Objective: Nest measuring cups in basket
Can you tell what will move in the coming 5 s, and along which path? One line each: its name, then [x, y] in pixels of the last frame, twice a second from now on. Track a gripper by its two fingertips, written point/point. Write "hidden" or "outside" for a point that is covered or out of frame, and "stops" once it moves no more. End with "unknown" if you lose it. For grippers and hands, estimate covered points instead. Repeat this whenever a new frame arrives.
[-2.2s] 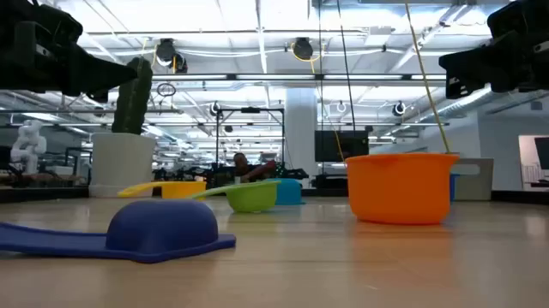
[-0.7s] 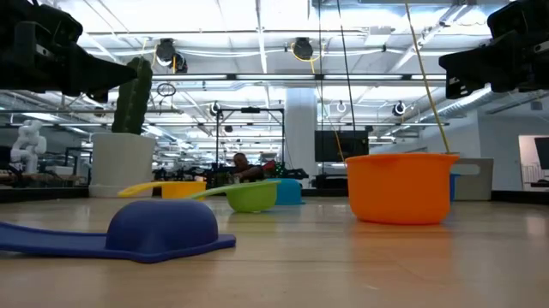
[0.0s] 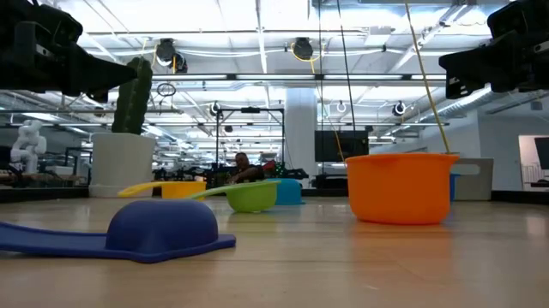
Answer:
robot's left gripper: [138, 75]/[136, 74] [138, 75]/[136, 74] [138, 75]/[136, 74] [138, 75]/[136, 74] [138, 75]/[136, 74] [138, 76]/[136, 74] [138, 76]/[137, 74] [138, 76]/[137, 75] [138, 68]/[137, 67] [138, 51]/[136, 49] [138, 52]/[137, 50]
robot's right gripper: [442, 77]/[442, 77] [442, 77]/[442, 77] [442, 77]/[442, 77] [442, 77]/[442, 77] [442, 77]/[442, 77] [439, 77]/[439, 77] [439, 39]/[439, 39] outside outside [401, 49]/[390, 56] [425, 122]/[407, 114]

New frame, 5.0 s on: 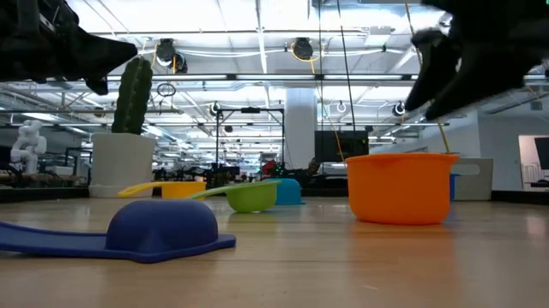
orange measuring cup: [401, 188] [401, 188] [401, 188] [382, 168] [363, 147] [344, 127] [318, 110] [302, 111] [292, 125] [284, 137] [280, 148]
robot's left gripper: [138, 52]/[137, 50] [139, 54]/[137, 51] [139, 55]/[138, 52] [140, 55]/[138, 53] [140, 55]/[138, 53] [140, 53]/[138, 51] [139, 43]/[138, 41] [154, 73]/[154, 71] [166, 34]/[165, 32] [194, 63]/[194, 62] [202, 94]/[202, 93]
robot's right gripper: [425, 122]/[407, 114] [431, 177]/[405, 156] [423, 190]/[398, 166] [400, 199]/[384, 177] [391, 187]/[389, 184] [364, 139]/[364, 139] [346, 118]/[346, 118] [317, 118]/[318, 118] [324, 134]/[324, 134] [312, 155]/[312, 155] [305, 148]/[305, 148]

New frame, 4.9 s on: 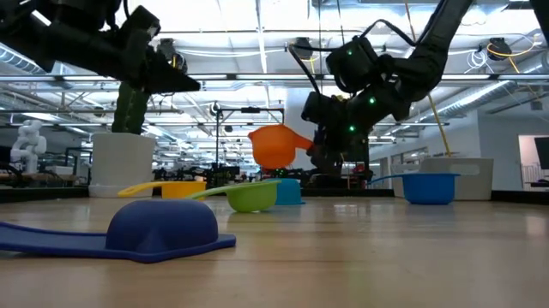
orange measuring cup: [279, 145] [287, 160] [288, 170] [288, 181] stops
robot's right gripper: [308, 153]/[308, 153] [322, 155]/[322, 155] [319, 169]/[319, 168] [321, 180]/[322, 168] [320, 183]/[322, 172] [319, 163]/[322, 154] [364, 160]/[365, 154] [369, 187]/[370, 180] [382, 191]/[380, 187] [379, 190]/[377, 187] [374, 189]/[371, 186]

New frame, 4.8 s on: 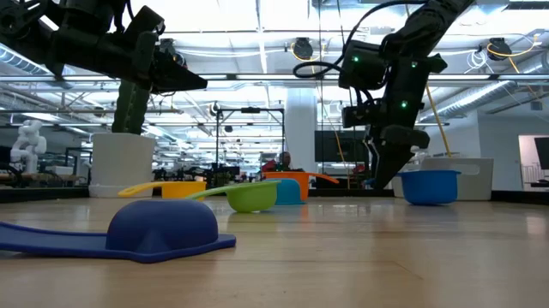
bright blue measuring cup: [425, 186] [408, 184] [383, 174] [357, 163] [340, 154] [342, 152] [348, 87] [353, 29] [355, 34] [360, 37] [365, 38]
robot's left gripper: [208, 84]/[208, 84] [208, 82]/[209, 82] [209, 82]/[209, 79] [210, 71]/[211, 66] [211, 62]/[211, 56] [242, 86]/[242, 82] [276, 82]/[275, 77] [289, 61]/[285, 52] [296, 36]/[290, 25] [353, 43]/[348, 9] [361, 28]/outside
robot's right gripper: [378, 190]/[375, 187] [360, 182]/[356, 180] [336, 167]/[332, 166] [313, 144]/[307, 142] [299, 129]/[294, 127] [300, 125]/[295, 123] [316, 39]/[307, 43] outside outside stops

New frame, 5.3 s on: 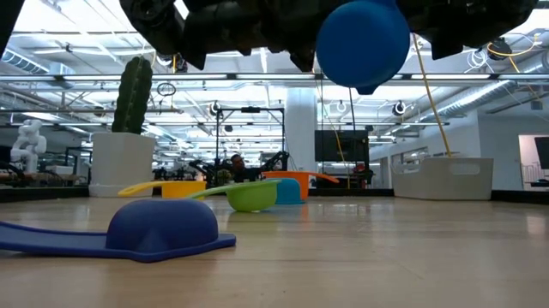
bright blue measuring cup: [364, 38] [352, 45] [354, 61] [319, 85] [283, 109] [264, 117] [259, 118] [257, 120] [257, 123] [261, 128] [280, 118]
robot's left gripper: [358, 13]/[353, 1] [348, 20]/[348, 19] [351, 34]/[350, 33] [344, 88]/[344, 87] [285, 102]/[285, 102] [270, 94]/[270, 94] [268, 98]/[269, 98] [266, 101]/[266, 101] [268, 96]/[268, 97] [271, 91]/[276, 97] [251, 88]/[255, 90]
robot's right gripper: outside outside [336, 6]/[322, 16] [333, 39]/[326, 52] [328, 42]/[329, 47] [301, 75]/[306, 67] [294, 83]/[296, 78] [296, 92]/[298, 83] [292, 92]/[292, 91] [295, 97]/[295, 97] [313, 89]/[313, 89]

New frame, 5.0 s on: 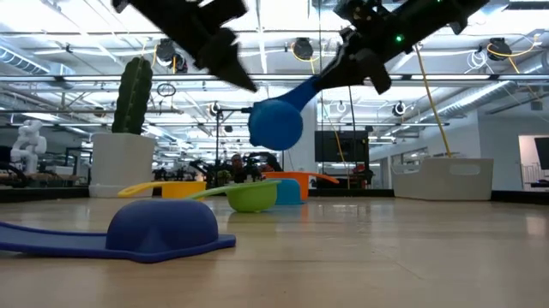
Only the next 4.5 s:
bright blue measuring cup: [280, 118] [297, 111] [301, 112] [293, 129] [286, 149] [289, 158] [290, 164] [291, 176] [291, 181] [291, 181]
robot's left gripper: [251, 88]/[255, 90] [215, 75]/[218, 71] [215, 78]/[218, 74] [218, 72]/[221, 68] [217, 73]/[220, 70] [218, 72]/[221, 69] [218, 72]/[221, 69] [222, 64]/[224, 59] [223, 61]/[225, 56] [224, 57]/[227, 51]
robot's right gripper: [313, 89]/[313, 89] [334, 87]/[334, 87] [336, 95]/[336, 95] [323, 113]/[323, 113] [317, 130]/[317, 130] [319, 140]/[318, 138] [321, 146]/[319, 141] [335, 150]/[335, 146] [340, 131]/[340, 129] [329, 124]/[331, 125]

